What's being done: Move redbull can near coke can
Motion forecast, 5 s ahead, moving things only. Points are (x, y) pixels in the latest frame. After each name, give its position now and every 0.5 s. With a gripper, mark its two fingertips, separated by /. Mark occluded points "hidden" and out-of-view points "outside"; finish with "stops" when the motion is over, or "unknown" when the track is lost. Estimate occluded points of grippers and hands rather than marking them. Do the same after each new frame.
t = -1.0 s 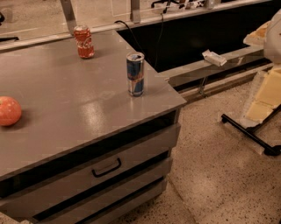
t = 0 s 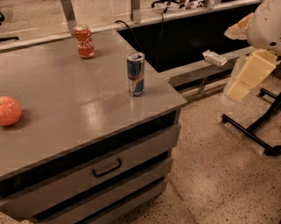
blue and silver Red Bull can: (136, 74) (136, 74) (136, 74) (136, 74) (136, 74) (136, 74) (136, 74) (137, 70) (138, 65) (135, 53) (132, 40)
robot gripper: (227, 102)/(226, 34) (202, 94)/(203, 32) (176, 87)/(181, 30) (156, 83)/(164, 31) (146, 86)/(157, 40) (137, 86)/(148, 49) (129, 78)/(137, 59) (130, 72)/(138, 55) (132, 65)/(139, 49) (128, 53)/(136, 37) (125, 39)/(133, 23)

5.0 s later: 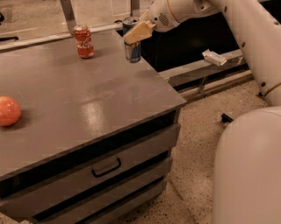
blue and silver Red Bull can: (132, 40) (130, 40) (124, 39) (115, 38) (107, 37) (104, 38) (102, 39) (101, 41) stops
robot gripper: (125, 39)/(133, 23) (123, 39)/(131, 23) (118, 39)/(125, 24) (109, 38)/(116, 23) (101, 37)/(108, 22) (98, 38)/(106, 24) (96, 39)/(104, 25) (93, 45)/(103, 25) (91, 50)/(102, 25) (97, 49)/(113, 20) (109, 47)/(125, 17)

